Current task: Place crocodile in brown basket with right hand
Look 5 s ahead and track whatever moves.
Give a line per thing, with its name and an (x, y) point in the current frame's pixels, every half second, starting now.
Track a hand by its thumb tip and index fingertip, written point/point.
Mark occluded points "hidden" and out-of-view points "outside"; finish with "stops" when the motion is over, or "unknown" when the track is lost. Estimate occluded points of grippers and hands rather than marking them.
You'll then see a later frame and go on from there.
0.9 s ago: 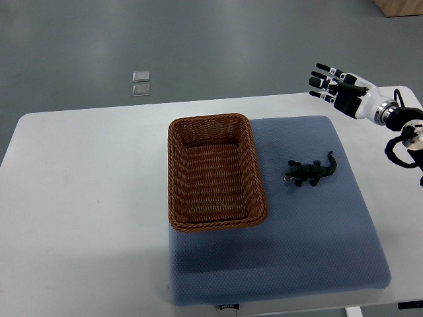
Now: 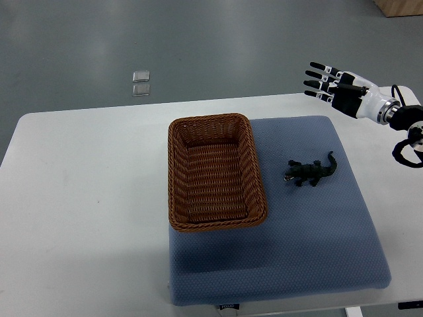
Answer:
dark green toy crocodile: (311, 171) (311, 171) (311, 171) (311, 171) (311, 171) (311, 171) (311, 171) (311, 171) (310, 169) (309, 163) (294, 150)
white and black robot hand: (305, 83)/(311, 64) (304, 96)/(303, 60) (305, 117)/(289, 70) (318, 153)/(283, 117) (320, 178)/(279, 147) (319, 184)/(279, 155) (323, 182)/(279, 154) (323, 182)/(280, 158) (320, 182)/(282, 162) (317, 177)/(283, 161) (299, 164)/(268, 148)

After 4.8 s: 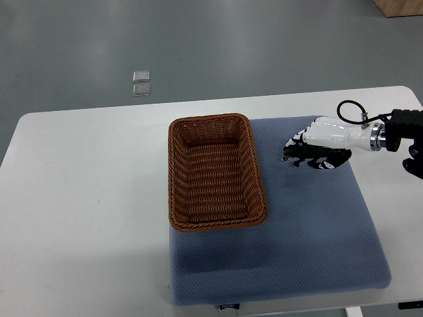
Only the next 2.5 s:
dark green toy crocodile: (309, 152) (272, 148) (234, 144) (210, 151) (194, 165) (194, 165)
white and black robot hand: (314, 166)/(284, 150) (278, 161)/(246, 145) (242, 157)/(207, 141) (228, 158)/(189, 137) (227, 162)/(183, 135) (238, 121)/(213, 70)

